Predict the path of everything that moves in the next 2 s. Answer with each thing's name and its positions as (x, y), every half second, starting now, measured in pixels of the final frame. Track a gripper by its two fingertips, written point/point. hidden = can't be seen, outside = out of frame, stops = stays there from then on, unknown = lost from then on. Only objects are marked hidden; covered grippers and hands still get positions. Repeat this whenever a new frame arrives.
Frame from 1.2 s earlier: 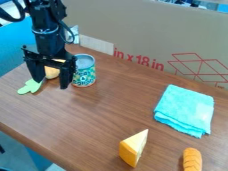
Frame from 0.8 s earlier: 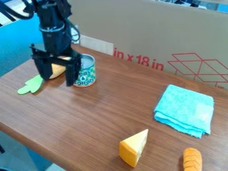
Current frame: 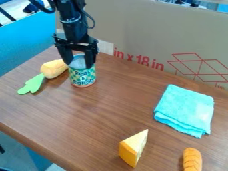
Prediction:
peas and carrots can: (82, 70) (81, 70) (80, 70) (71, 79) (65, 96)
black robot gripper: (68, 64)/(89, 68) (72, 64)/(92, 67) (73, 63)/(93, 66) (67, 75)/(88, 80) (59, 94)/(81, 101)

